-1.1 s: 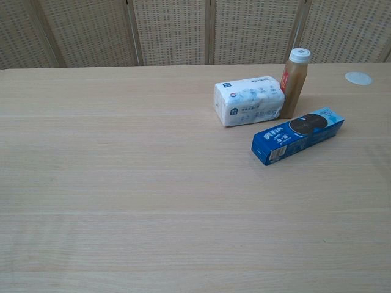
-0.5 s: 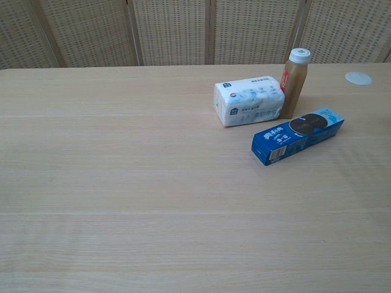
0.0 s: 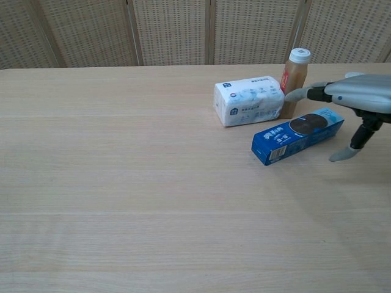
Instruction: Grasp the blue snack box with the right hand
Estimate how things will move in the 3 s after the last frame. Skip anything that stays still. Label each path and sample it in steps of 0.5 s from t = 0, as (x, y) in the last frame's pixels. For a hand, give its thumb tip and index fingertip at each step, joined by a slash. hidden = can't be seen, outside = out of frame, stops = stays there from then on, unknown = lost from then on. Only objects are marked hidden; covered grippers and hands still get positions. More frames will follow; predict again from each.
blue Oreo snack box: (298, 136) (298, 136) (301, 139) (313, 147) (328, 142) (336, 92) (336, 42)
five-fingered robot hand: (331, 160)/(286, 99) (311, 162)/(266, 112) (304, 165)/(260, 120) (300, 165)/(268, 131) (300, 156)/(281, 129) (305, 104)/(291, 72) (304, 51)/(297, 12)

